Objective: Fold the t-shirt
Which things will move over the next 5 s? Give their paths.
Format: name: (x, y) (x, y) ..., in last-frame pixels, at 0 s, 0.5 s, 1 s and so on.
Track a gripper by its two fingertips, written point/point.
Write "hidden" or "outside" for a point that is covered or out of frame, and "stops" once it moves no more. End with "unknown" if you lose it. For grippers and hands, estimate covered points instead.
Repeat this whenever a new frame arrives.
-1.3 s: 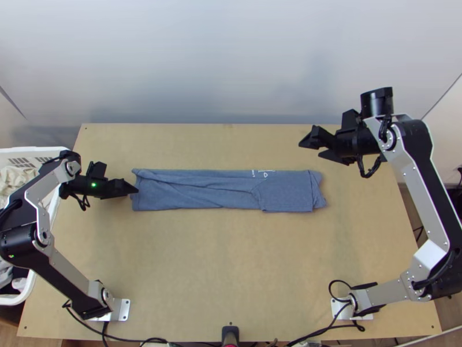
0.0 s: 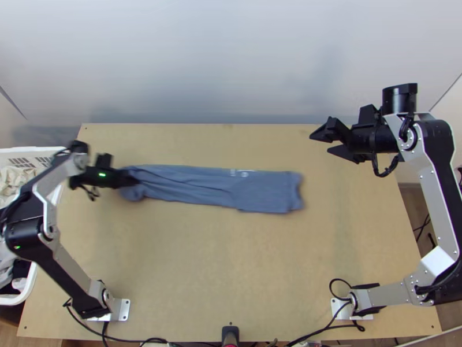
blue t-shirt: (213, 188) (221, 188) (230, 188) (237, 190) (241, 193) (241, 193) (241, 193) (241, 193) (270, 178) (317, 161) (344, 157)
robot's left gripper: (140, 184)/(141, 184) (133, 173)/(134, 173) (198, 177)/(199, 177) (241, 184)/(241, 184) (266, 172)/(282, 181) (248, 154)/(266, 161) (233, 148)/(251, 154) (232, 148)/(251, 154) (221, 142)/(241, 147) (209, 131)/(229, 134) (200, 127)/(221, 129)
robot's right gripper: (306, 136)/(326, 151) (310, 137)/(330, 153) (320, 137)/(339, 153) (328, 143)/(346, 160) (318, 155)/(336, 170) (295, 170)/(313, 183) (279, 188)/(294, 199) (259, 193)/(273, 200) (295, 168)/(297, 168) (344, 161)/(345, 162) (372, 164)/(373, 166)

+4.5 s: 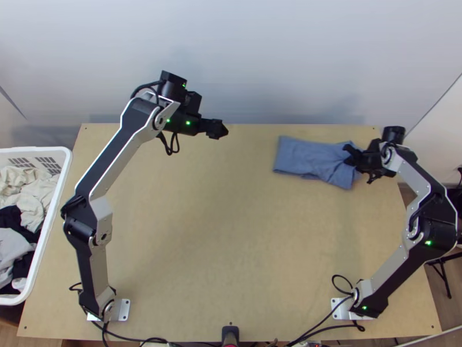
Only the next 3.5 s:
blue t-shirt: (317, 161) (344, 157) (350, 158) (356, 160) stops
robot's left gripper: (209, 131)/(229, 134) (200, 127)/(221, 129) (196, 126)/(217, 128) (191, 122)/(213, 124) (126, 79)/(158, 81) outside/(38, 105) (14, 199)/(56, 192) (94, 206)/(121, 205)
robot's right gripper: (344, 161)/(345, 162) (372, 164)/(373, 166) (375, 162)/(381, 170) (384, 139)/(409, 153) (395, 99)/(435, 107) (419, 136)/outside (372, 196)/(409, 191) (332, 205)/(361, 200)

